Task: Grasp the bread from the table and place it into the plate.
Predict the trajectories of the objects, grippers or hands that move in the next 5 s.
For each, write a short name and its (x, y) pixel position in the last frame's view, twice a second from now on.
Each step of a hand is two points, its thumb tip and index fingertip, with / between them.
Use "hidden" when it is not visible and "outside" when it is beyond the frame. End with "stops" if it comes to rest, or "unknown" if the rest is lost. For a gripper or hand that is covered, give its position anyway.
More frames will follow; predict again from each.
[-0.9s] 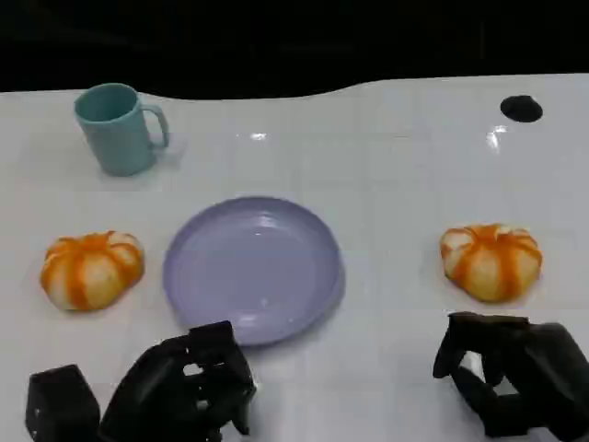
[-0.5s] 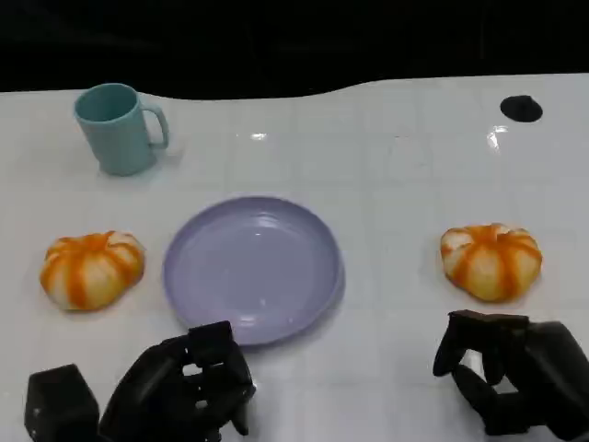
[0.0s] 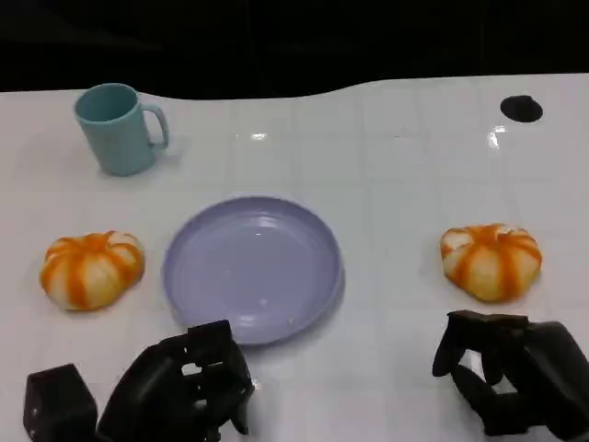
orange striped bread roll: (491, 262) (491, 262) (491, 262) (491, 262) (491, 262) (491, 262) (491, 262) (486, 264) (472, 253) (402, 235) (332, 238)
right robot hand: (453, 367)/(436, 375) (445, 362)/(424, 362) (452, 329)/(430, 298) (468, 319)/(449, 247) (479, 312)/(462, 215) (476, 303)/(456, 213) (472, 306)/(447, 224) (468, 300)/(448, 245) (452, 294)/(438, 249) (387, 274)/(375, 233) (324, 279)/(306, 239)

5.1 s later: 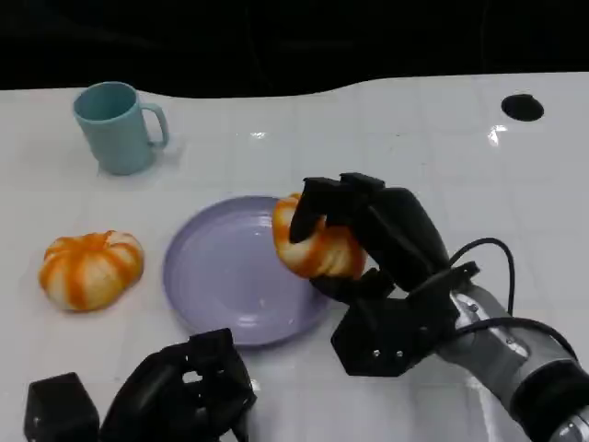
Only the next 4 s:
orange striped bread roll: (318, 239) (284, 229) (246, 281) stops
right robot hand: (311, 280)/(293, 240) (275, 270)/(247, 218) (261, 268)/(228, 189) (292, 280)/(261, 208) (323, 291)/(294, 226) (382, 313)/(358, 289) (426, 335)/(405, 338) (440, 355)/(420, 359) (447, 361)/(427, 365)

